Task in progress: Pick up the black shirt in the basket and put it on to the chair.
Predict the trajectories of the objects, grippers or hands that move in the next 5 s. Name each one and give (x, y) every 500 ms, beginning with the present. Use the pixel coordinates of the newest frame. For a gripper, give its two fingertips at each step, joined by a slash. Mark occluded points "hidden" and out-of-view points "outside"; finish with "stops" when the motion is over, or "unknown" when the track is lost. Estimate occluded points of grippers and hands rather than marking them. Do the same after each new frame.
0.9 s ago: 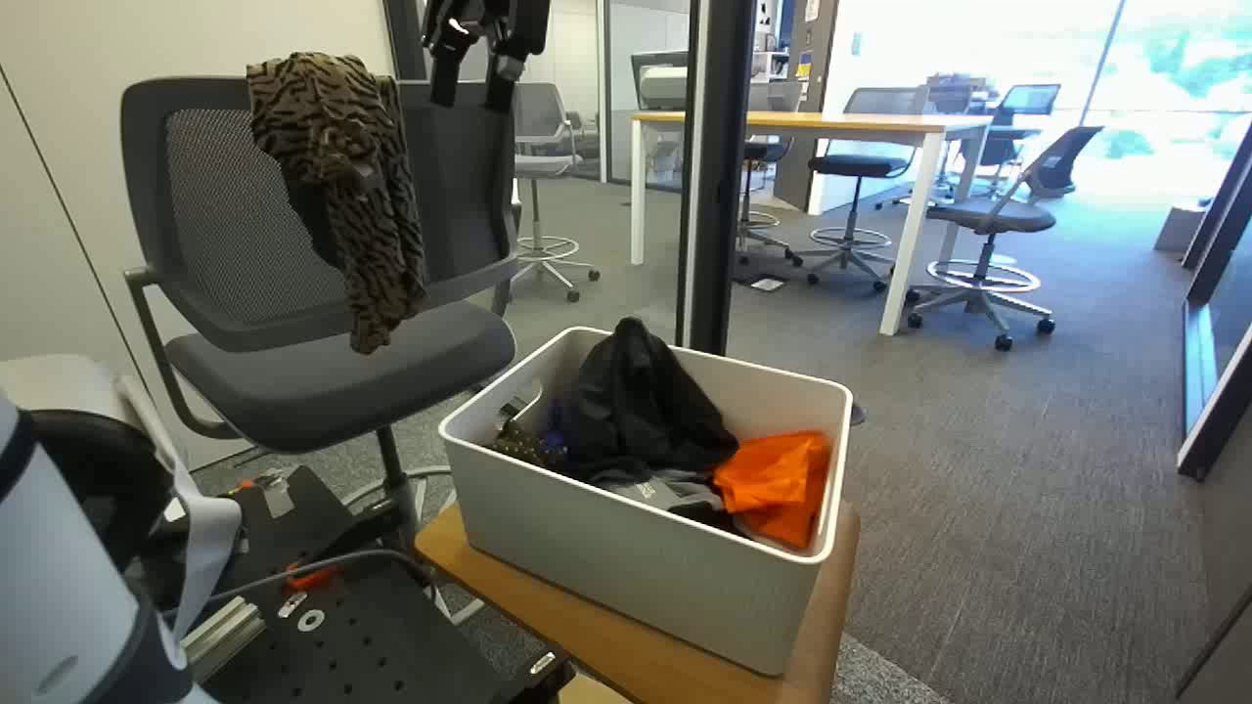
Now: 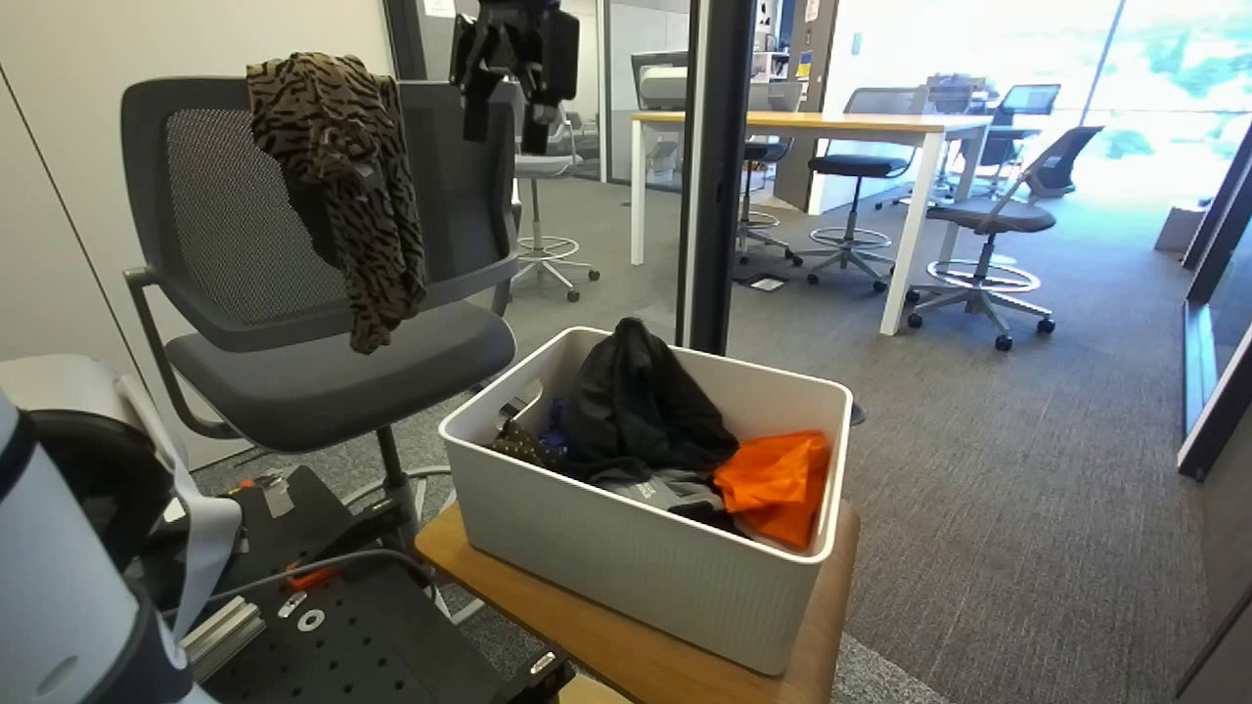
black shirt: (642, 407) (642, 407) (642, 407) (642, 407) (642, 407) (642, 411) (642, 416) (642, 418) (639, 411) (622, 355) (581, 290)
gripper: (534, 156)/(478, 146) (628, 266)/(559, 250) (663, 331)/(591, 318) (658, 364)/(591, 351) (655, 378)/(593, 362) (654, 380)/(594, 363) (642, 384)/(609, 374) (629, 382)/(623, 380) (630, 376)/(623, 373) (619, 274)/(613, 270) (574, 130)/(568, 126)

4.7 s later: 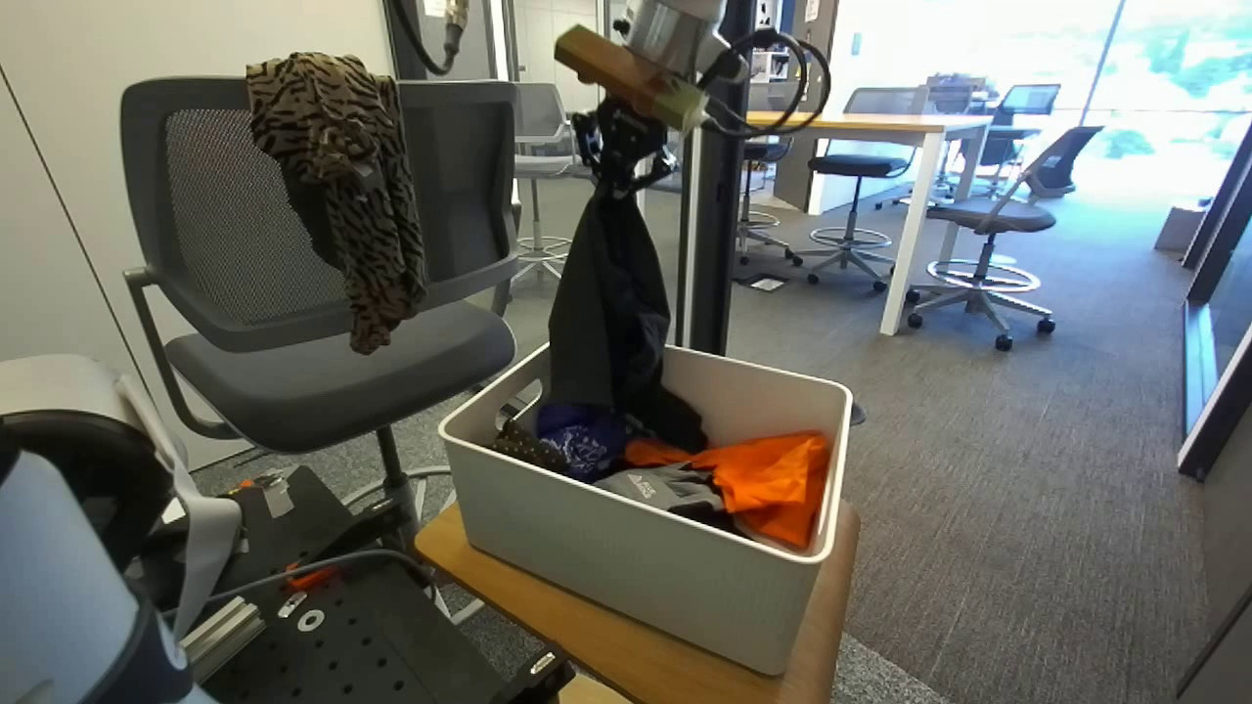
black shirt: (614, 329) (551, 255) (488, 182) (437, 127) (426, 141) (413, 140) (409, 138) (425, 145) (440, 153) stops
brown animal-print garment: (348, 184) (347, 184) (345, 184) (340, 184) (316, 183) (293, 182) (300, 182) (322, 181) (344, 180) stops
gripper: (602, 210)/(596, 206) (535, 53)/(529, 50) outside (349, 23)/(342, 22) (338, 89)/(332, 89) (362, 125)/(356, 124) (382, 99)/(376, 98) (398, 86)/(369, 82) (419, 58)/(361, 50) outside outside

